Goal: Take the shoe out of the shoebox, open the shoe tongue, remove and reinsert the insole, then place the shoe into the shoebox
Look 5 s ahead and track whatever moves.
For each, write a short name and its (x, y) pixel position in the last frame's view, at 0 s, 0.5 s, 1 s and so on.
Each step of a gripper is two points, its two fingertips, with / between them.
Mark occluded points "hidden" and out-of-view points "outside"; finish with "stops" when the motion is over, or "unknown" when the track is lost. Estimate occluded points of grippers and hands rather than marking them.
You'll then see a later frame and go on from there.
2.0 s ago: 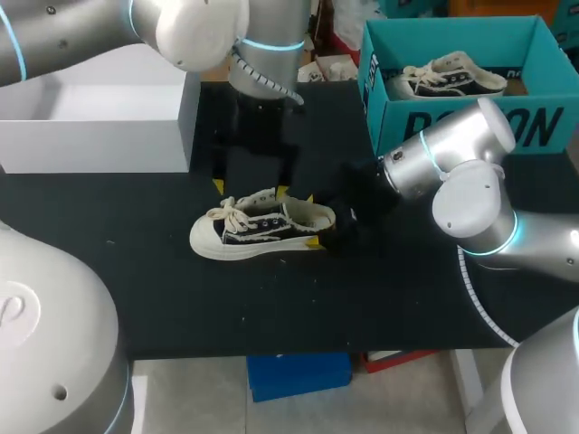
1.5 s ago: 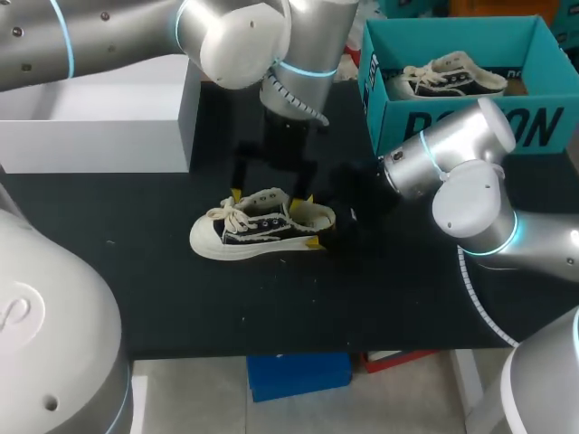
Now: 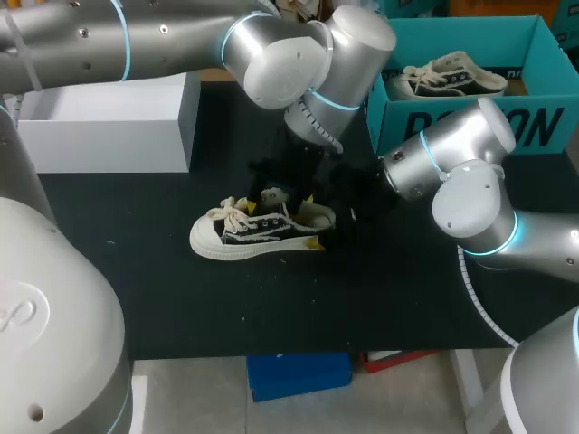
robot's left gripper: (250, 211)/(277, 219) (264, 214)/(265, 214) (262, 202)/(263, 202) (248, 195)/(249, 196) (231, 197)/(232, 198) (219, 206)/(224, 206) (210, 209)/(232, 211) (205, 187)/(244, 194) (249, 157)/(261, 165) (263, 168)/(263, 168) (266, 156)/(266, 156)

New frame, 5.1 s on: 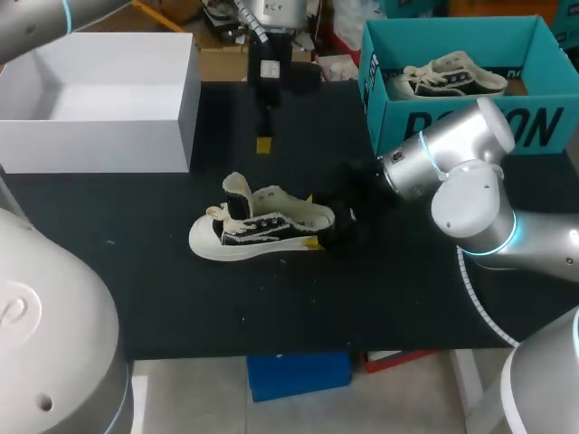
robot's left gripper: (265, 154)/(265, 154) (262, 175)/(262, 175) (262, 181)/(262, 181) (268, 192)/(268, 192) (268, 206)/(268, 206) (276, 217)/(276, 217) (278, 224)/(278, 224) (279, 236)/(279, 236) (281, 244)/(281, 244) (282, 240)/(282, 246) (275, 235)/(275, 244)

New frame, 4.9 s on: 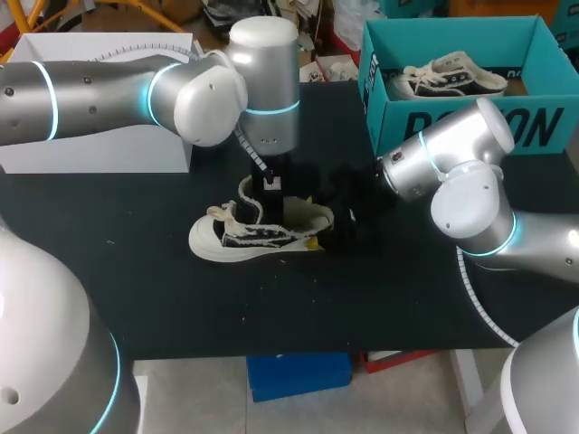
robot's left gripper: (277, 236)/(277, 245) (271, 236)/(271, 244) (267, 229)/(266, 240) (264, 221)/(265, 232) (265, 230)/(265, 231) (267, 228)/(267, 229) (267, 222)/(267, 222) (267, 224)/(267, 224) (280, 216)/(277, 241) (282, 218)/(280, 239) (287, 217)/(285, 238)

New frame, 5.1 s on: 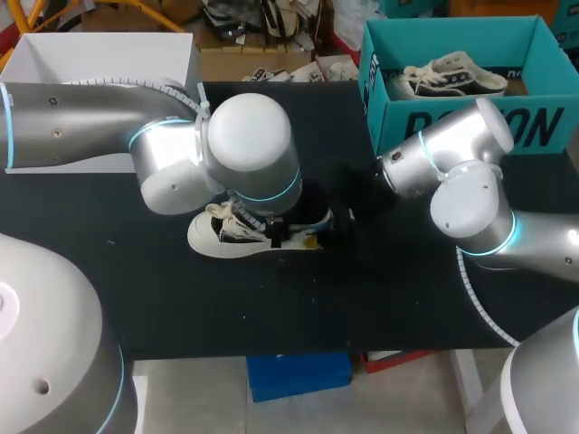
blue insole: (272, 227) (273, 226) (274, 225) (276, 218) (282, 199) (292, 170) (293, 149) (290, 144) (296, 129) (305, 108) (305, 100)
robot's left gripper: (289, 217)/(288, 238) (297, 218)/(296, 236) (300, 225)/(300, 228) (297, 218)/(297, 221) (296, 190)/(296, 193) (307, 146)/(307, 149) (292, 123)/(292, 124) (287, 122)/(286, 124) (281, 94)/(280, 95) (291, 67)/(290, 68) (289, 58)/(287, 59)

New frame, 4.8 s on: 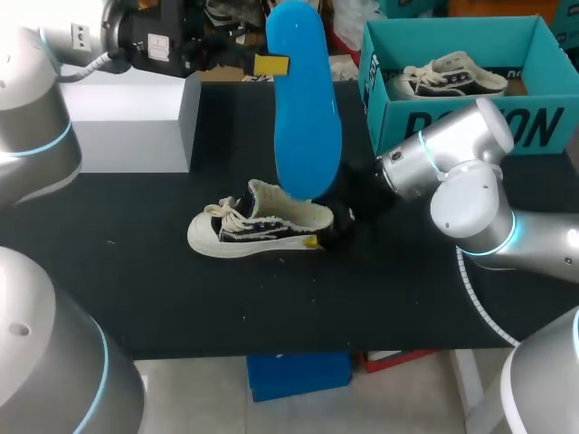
robot's right gripper: (303, 246)/(300, 217) (304, 247)/(301, 218) (314, 248)/(310, 217) (316, 238)/(316, 206) (307, 240)/(305, 206) (299, 236)/(298, 202) (294, 235)/(293, 201) (305, 238)/(301, 203) (308, 236)/(304, 201) (313, 239)/(310, 204) (315, 244)/(312, 210)

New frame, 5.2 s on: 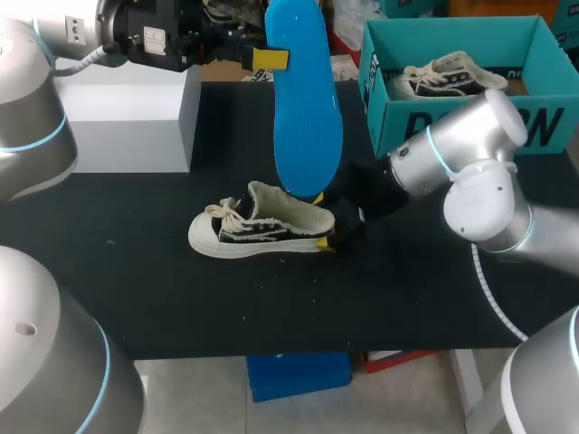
black and white canvas sneaker: (261, 226) (261, 226) (261, 226) (261, 226) (261, 226) (261, 226) (261, 226) (261, 226) (271, 197) (276, 189) (282, 181)
robot's right gripper: (315, 247)/(313, 213) (318, 247)/(316, 214) (317, 224)/(315, 193) (299, 220)/(298, 188) (280, 219)/(279, 188) (271, 222)/(269, 192) (268, 216)/(268, 206) (268, 212)/(268, 211) (280, 183)/(280, 182) (299, 150)/(300, 149) (295, 158)/(296, 157)

